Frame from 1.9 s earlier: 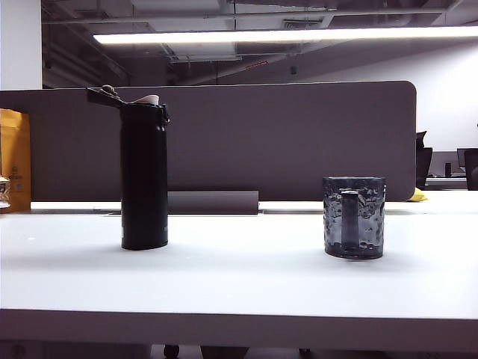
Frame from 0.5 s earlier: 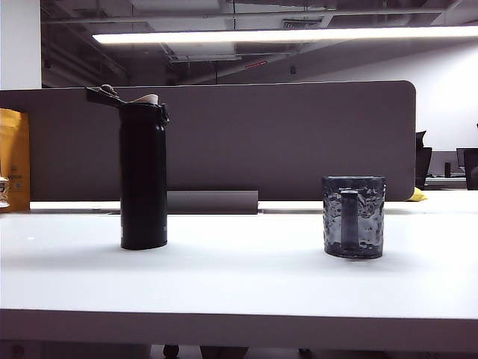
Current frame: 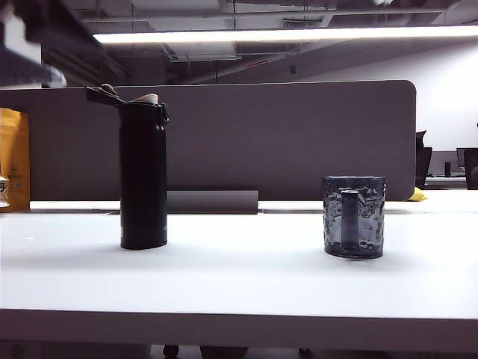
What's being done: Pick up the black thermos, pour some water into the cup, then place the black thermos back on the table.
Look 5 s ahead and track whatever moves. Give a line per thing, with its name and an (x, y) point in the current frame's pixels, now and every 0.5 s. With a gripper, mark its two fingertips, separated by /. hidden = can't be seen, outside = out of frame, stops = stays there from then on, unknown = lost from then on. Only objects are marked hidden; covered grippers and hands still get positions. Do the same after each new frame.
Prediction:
black thermos: (143, 172) (143, 172) (143, 172) (143, 172) (143, 172) (145, 172) (159, 167) (259, 120) (275, 144) (300, 115) (302, 105)
robot's left gripper: (50, 78)/(95, 56) (68, 162)/(116, 150) (94, 160)/(137, 149) (113, 165)/(155, 158) (126, 173)/(168, 168) (130, 176)/(169, 172) (147, 169)/(176, 168) (251, 105)/(262, 132) (269, 121)/(269, 155) (291, 95)/(282, 131) (294, 96)/(282, 132)
robot's right gripper: outside outside/(329, 18) outside/(330, 20) outside/(330, 21) outside/(330, 22) outside/(330, 22) (323, 17)/(356, 38) (387, 43)/(388, 43) (388, 70)/(388, 70) (386, 73)/(386, 73) (381, 77)/(381, 77)

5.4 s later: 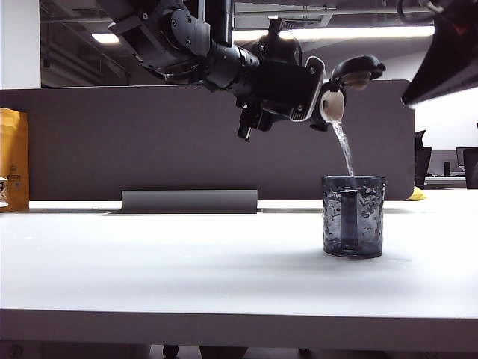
black thermos: (302, 97) (308, 101) (309, 105) (306, 109) (295, 110) (234, 91) (172, 73) (137, 77) (145, 117) (153, 156) (159, 171)
robot's left gripper: (296, 73)/(284, 109) (302, 79)/(290, 116) (301, 78)/(289, 114) (300, 78)/(288, 114) (290, 93)/(285, 129) (271, 96)/(280, 127) (189, 54)/(221, 57) (114, 113)/(147, 111) (132, 173)/(163, 170) (141, 176)/(171, 173) (142, 189)/(181, 183)
robot's right gripper: (387, 102)/(387, 102) (384, 112)/(385, 112) (384, 113)/(385, 113) (384, 112)/(385, 112) (383, 111)/(384, 111) (378, 68)/(379, 68) outside (235, 37)/(235, 37) (208, 82)/(209, 82) (209, 83)/(209, 83) (214, 92)/(214, 93)

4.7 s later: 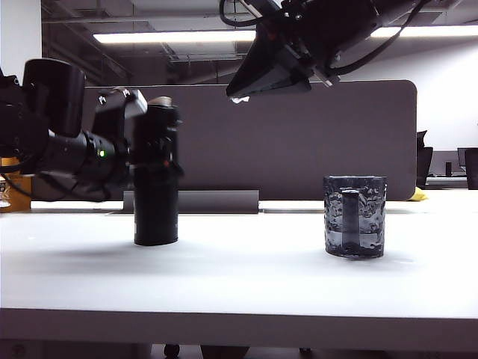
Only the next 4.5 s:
robot's left gripper: (136, 183)/(177, 179) (137, 176)/(177, 168) (104, 103)/(106, 103) outside outside outside outside outside outside outside
robot's right gripper: (210, 87)/(210, 87) (237, 81)/(237, 82) (346, 17)/(346, 18) (394, 76)/(395, 77) (393, 156)/(394, 156) (411, 209)/(413, 210) (420, 214)/(422, 215) outside outside outside

